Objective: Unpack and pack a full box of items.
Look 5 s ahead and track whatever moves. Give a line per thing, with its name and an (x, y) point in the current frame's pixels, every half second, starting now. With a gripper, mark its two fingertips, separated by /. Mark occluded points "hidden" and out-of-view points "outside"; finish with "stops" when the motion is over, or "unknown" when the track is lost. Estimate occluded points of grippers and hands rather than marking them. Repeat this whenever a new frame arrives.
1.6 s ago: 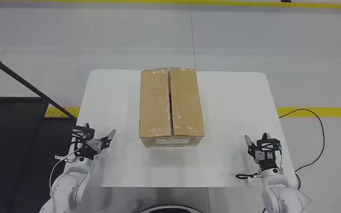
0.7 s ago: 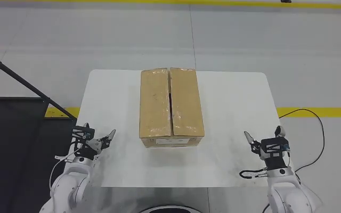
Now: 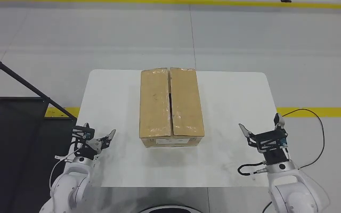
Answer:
brown cardboard box: (171, 108) (171, 108) (171, 108) (171, 108) (171, 108) (172, 107) (175, 107) (179, 106) stops
robot's left gripper: (83, 124)/(116, 131) (83, 124)/(116, 131) (103, 126)/(131, 136) (106, 121)/(133, 133) (111, 124)/(137, 136) (114, 119)/(140, 130) (128, 118)/(154, 132) (144, 120)/(169, 138) (146, 121)/(171, 139) (133, 120)/(158, 135) (118, 122)/(142, 133)
robot's right gripper: (236, 125)/(279, 114) (236, 125)/(279, 114) (230, 124)/(271, 108) (230, 124)/(271, 108) (230, 124)/(271, 108) (227, 125)/(267, 109) (217, 135)/(251, 112) (207, 139)/(236, 113) (205, 129)/(236, 106) (203, 125)/(230, 104) (208, 114)/(217, 108)

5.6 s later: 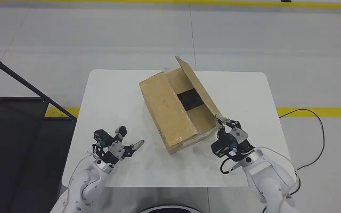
brown cardboard box: (180, 108) (180, 108) (182, 105) (183, 105) (183, 105) (183, 105) (184, 103) (188, 100) (191, 98) stops
robot's left gripper: (121, 126)/(144, 142) (142, 126)/(165, 144) (135, 125)/(158, 141) (126, 124)/(149, 138) (126, 121)/(148, 135) (114, 119)/(135, 132) stops
robot's right gripper: (213, 115)/(214, 114) (216, 114)/(216, 114) (226, 102)/(226, 102) (219, 109)/(236, 98) (189, 155)/(222, 131) (178, 147)/(212, 133) (184, 140)/(219, 131) (200, 133)/(237, 128) (211, 127)/(249, 123) (218, 121)/(256, 120) (225, 107)/(257, 108)

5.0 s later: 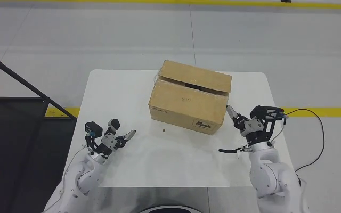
brown cardboard box: (191, 97) (190, 97) (189, 98) (186, 98) (186, 98) (186, 98) (186, 101) (188, 107) (191, 115) (193, 116) (195, 114)
robot's left gripper: (114, 119)/(135, 132) (114, 119)/(135, 132) (114, 119)/(135, 132) (114, 119)/(135, 132) (114, 119)/(135, 132) (114, 119)/(135, 132) (114, 119)/(135, 132) (113, 119)/(135, 131) (112, 116)/(135, 127) (115, 112)/(139, 122) (125, 106)/(150, 116)
robot's right gripper: (225, 107)/(257, 108) (221, 102)/(235, 103) (219, 99)/(225, 101) (224, 101)/(221, 102) (224, 102)/(218, 104) (211, 114)/(213, 110) (207, 114)/(208, 114) (207, 124)/(207, 124) (212, 137)/(212, 137) (219, 130)/(219, 130) (229, 133)/(227, 122)

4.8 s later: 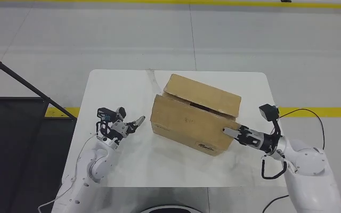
brown cardboard box: (195, 114) (196, 114) (204, 115) stops
robot's left gripper: (120, 108)/(145, 118) (133, 107)/(158, 117) (143, 113)/(167, 128) (143, 116)/(167, 132) (127, 96)/(154, 109) (132, 84)/(160, 97) (113, 94)/(145, 103) (108, 111)/(138, 119) (114, 118)/(143, 130) (117, 125)/(141, 146) (118, 125)/(139, 149)
robot's right gripper: (222, 130)/(221, 125) (250, 127)/(247, 115) (254, 127)/(250, 116) (255, 126)/(253, 115) (257, 130)/(256, 117) (260, 133)/(260, 122) (258, 128)/(257, 117) (256, 124)/(254, 113) (253, 122)/(254, 113) (258, 109)/(253, 108) (254, 107)/(245, 109)

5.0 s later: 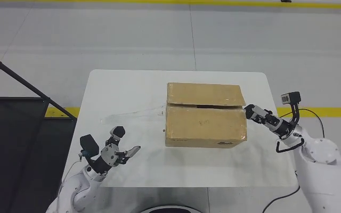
brown cardboard box: (205, 116) (206, 116) (206, 119) (206, 124) (206, 125) (206, 121) (206, 118) (206, 115) (206, 115) (206, 117) (206, 118)
robot's left gripper: (118, 125)/(139, 149) (120, 126)/(140, 150) (121, 124)/(140, 149) (121, 122)/(139, 141) stops
robot's right gripper: (254, 107)/(245, 109) (273, 115)/(245, 112) (259, 152)/(237, 138) (232, 169)/(228, 152) (264, 142)/(241, 132) (248, 105)/(234, 113) (248, 85)/(233, 95) (241, 58)/(233, 73) (236, 58)/(231, 73) (231, 51)/(231, 70) (228, 55)/(229, 75)

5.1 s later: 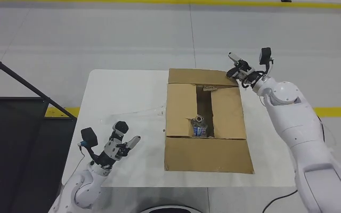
robot's left gripper: (121, 121)/(139, 139) (117, 119)/(132, 132) (117, 119)/(131, 132) (115, 119)/(128, 132) (109, 120)/(122, 132) (102, 122)/(113, 133) (104, 122)/(115, 133) (106, 121)/(117, 133) (114, 114)/(123, 134) (141, 107)/(155, 131) (171, 99)/(194, 123)
robot's right gripper: (230, 53)/(229, 73) (219, 72)/(213, 83) (193, 99)/(198, 107) (185, 93)/(188, 101) (170, 86)/(173, 94) (148, 91)/(158, 99) (143, 98)/(156, 105) (147, 93)/(157, 98) (172, 98)/(174, 91) (210, 111)/(209, 95) (246, 125)/(241, 105)

